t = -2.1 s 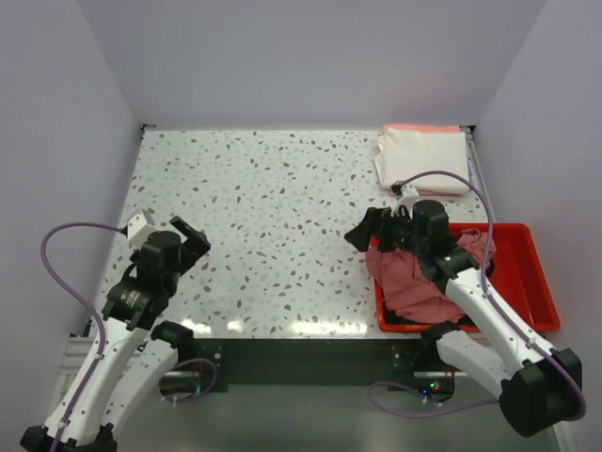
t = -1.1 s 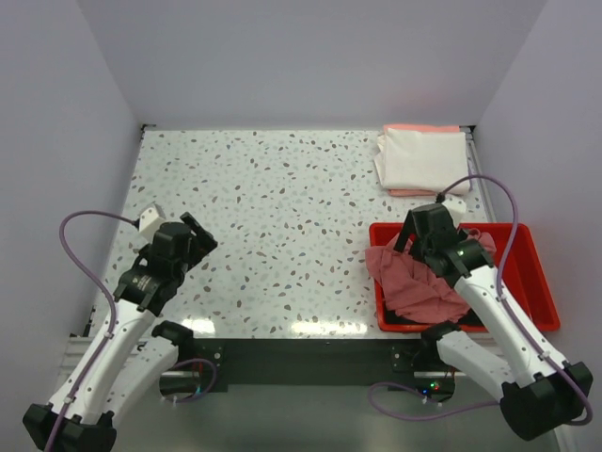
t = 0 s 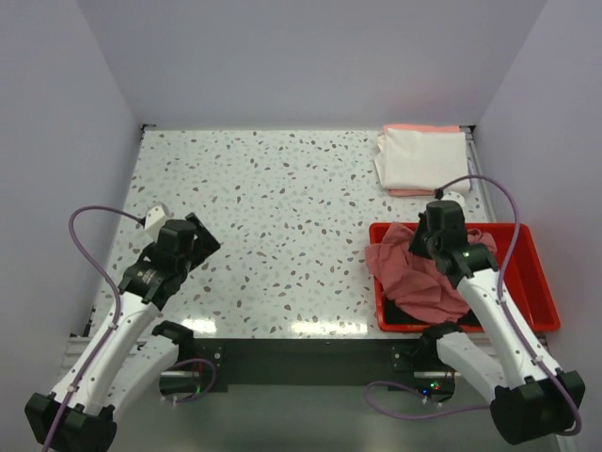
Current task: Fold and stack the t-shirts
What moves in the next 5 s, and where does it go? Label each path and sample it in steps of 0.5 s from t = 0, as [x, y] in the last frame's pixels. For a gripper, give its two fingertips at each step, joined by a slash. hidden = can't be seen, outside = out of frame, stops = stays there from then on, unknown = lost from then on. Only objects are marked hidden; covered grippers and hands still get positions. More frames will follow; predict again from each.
dusty red t-shirt: [427, 269] [414, 230] [369, 182] [257, 154] [243, 207] [256, 215] [266, 221] [267, 221] [269, 220] [251, 194] [231, 200]
robot's left gripper: [185, 258]/[213, 238] [187, 258]/[215, 239] [187, 260]/[216, 241] [186, 262]/[214, 242] [185, 265]/[213, 245] [190, 264]/[216, 242] [186, 246]/[207, 225] [193, 219]/[202, 210] [199, 206]/[199, 206] [136, 146]/[136, 146] [8, 161]/[8, 161]
robot's right gripper: [413, 241]/[413, 241] [407, 159]/[408, 159] [325, 89]/[325, 89] [251, 59]/[252, 59] [288, 149]/[289, 149] [335, 200]/[335, 200] [333, 201]/[333, 201] [333, 202]/[333, 202] [333, 203]/[333, 202] [350, 162]/[350, 162] [416, 138]/[416, 137]

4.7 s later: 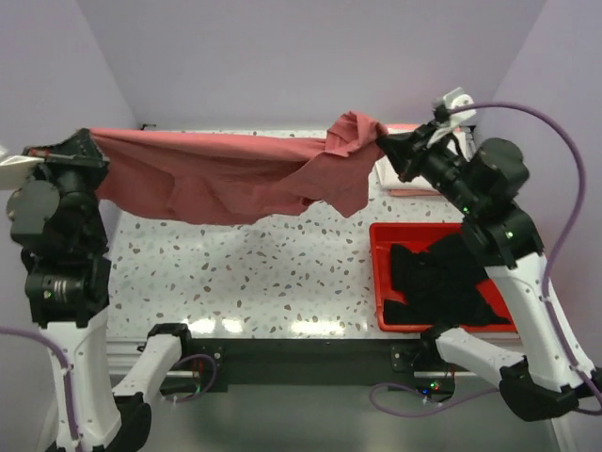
dusty red t-shirt: [235, 172] [230, 224] [244, 260] [254, 271] [253, 272] [250, 270] [250, 270] [250, 268] [256, 249] [253, 244] [252, 242]
robot's left gripper: [82, 129]/[82, 129] [18, 169]/[18, 169] [134, 197]/[156, 171] [165, 221]/[188, 197] [222, 283]/[249, 268] [245, 297]/[261, 291] [248, 286]/[248, 286] [258, 236]/[258, 236] [269, 116]/[269, 115] [235, 149]/[263, 139] [211, 243]/[239, 229]
robot's right gripper: [380, 136]/[381, 136] [421, 144]/[422, 144] [338, 202]/[361, 195] [332, 191]/[361, 182] [306, 238]/[332, 221] [309, 253]/[335, 236] [315, 252]/[342, 235] [325, 249]/[354, 233] [333, 244]/[364, 231] [325, 252]/[353, 238] [311, 253]/[337, 238]

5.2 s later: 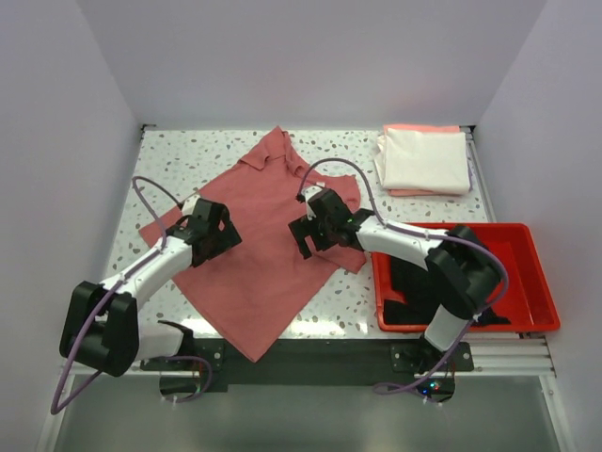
dusty red t-shirt: [252, 242] [248, 235] [240, 219] [230, 209] [230, 209] [230, 209] [227, 210] [231, 214] [233, 218] [234, 220] [237, 235]
robot's left gripper: [206, 256]/[235, 241] [197, 249]/[223, 232] [181, 206]/[205, 190] [169, 237]/[194, 217] [172, 264]/[196, 244] [165, 265]/[188, 244] [153, 270]/[173, 246] [149, 273]/[168, 248] [154, 266]/[171, 239] [161, 269]/[180, 243] [157, 284]/[172, 256]
robot's right gripper: [301, 251]/[327, 236] [297, 258]/[322, 244] [271, 286]/[295, 269] [254, 260]/[279, 241] [263, 245]/[276, 237] [278, 243]/[278, 243] [316, 256]/[316, 256] [333, 285]/[348, 279] [295, 274]/[323, 260] [299, 291]/[326, 278] [315, 312]/[343, 301]

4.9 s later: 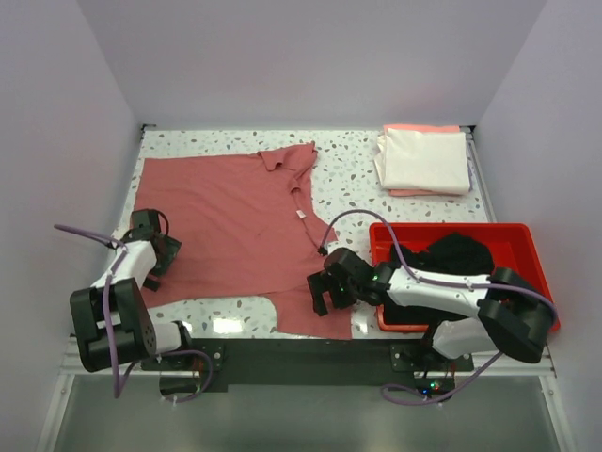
dusty red t-shirt: [236, 234] [243, 244] stops
robot's left gripper: [157, 284]/[172, 256] [152, 274]/[165, 244] [177, 226]/[194, 200] [188, 229]/[207, 207] [183, 227]/[204, 206] [179, 227]/[200, 206] [178, 228]/[200, 208] [178, 229]/[200, 209] [178, 230]/[200, 210] [177, 232]/[199, 212] [179, 235]/[201, 215]
robot's right gripper: [315, 310]/[342, 298] [311, 307]/[341, 292] [281, 193]/[312, 184] [283, 191]/[307, 176] [286, 174]/[306, 160] [309, 179]/[333, 165] [308, 181]/[334, 167] [291, 209]/[314, 191] [311, 214]/[336, 200] [348, 201]/[377, 191] [298, 239]/[325, 227]

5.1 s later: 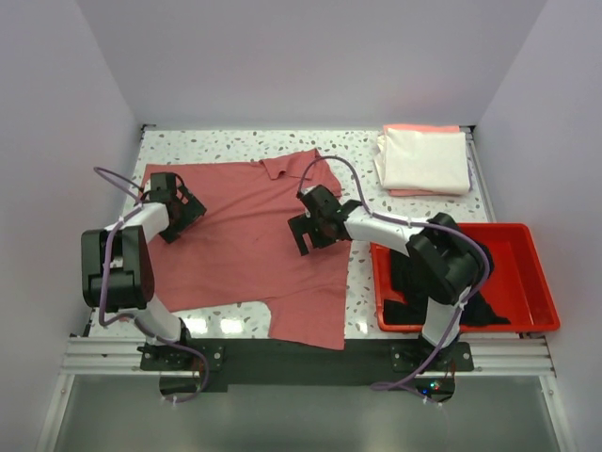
dusty red t-shirt: [242, 240] [243, 246] [245, 250] [245, 250] [245, 249] [246, 244] [248, 241] [248, 241] [248, 240] [247, 234] [250, 219]
robot's left gripper: [179, 235]/[201, 215] [180, 244]/[202, 223] [179, 233]/[201, 212] [182, 236]/[204, 216] [182, 234]/[204, 214] [181, 232]/[203, 212] [181, 231]/[203, 212] [176, 216]/[199, 196] [170, 213]/[192, 194] [171, 199]/[193, 181] [182, 180]/[203, 163]
robot's right gripper: [302, 250]/[329, 239] [316, 267]/[344, 258] [291, 202]/[322, 196] [288, 188]/[309, 175] [286, 173]/[306, 161] [298, 128]/[321, 121] [312, 128]/[337, 117] [296, 148]/[325, 139] [300, 194]/[326, 185] [311, 187]/[337, 181] [322, 175]/[349, 171]

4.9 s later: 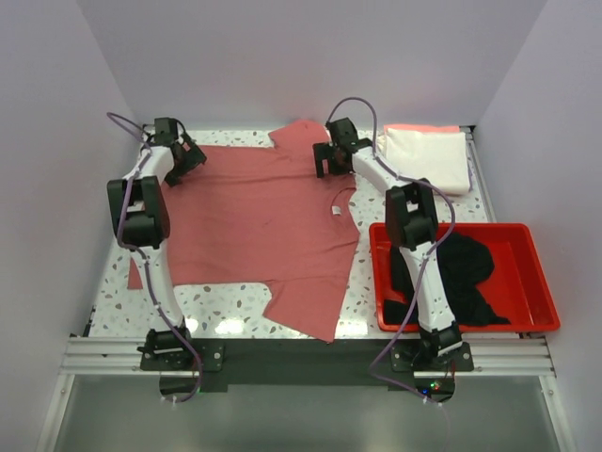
robot's left gripper: [181, 181]/[203, 164] [181, 187]/[203, 169] [141, 270]/[158, 241] [140, 297]/[150, 269] [133, 294]/[139, 270] [133, 282]/[135, 276] [136, 278]/[136, 278] [139, 278]/[139, 278] [141, 277]/[141, 277] [142, 280]/[142, 280] [139, 282]/[139, 282]
robot's right gripper: [322, 175]/[348, 171] [321, 171]/[348, 167] [327, 181]/[358, 175] [328, 210]/[358, 202] [329, 213]/[359, 205] [329, 214]/[360, 206] [309, 253]/[336, 235] [313, 333]/[326, 309] [321, 336]/[327, 325] [323, 338]/[323, 338] [324, 346]/[324, 345]

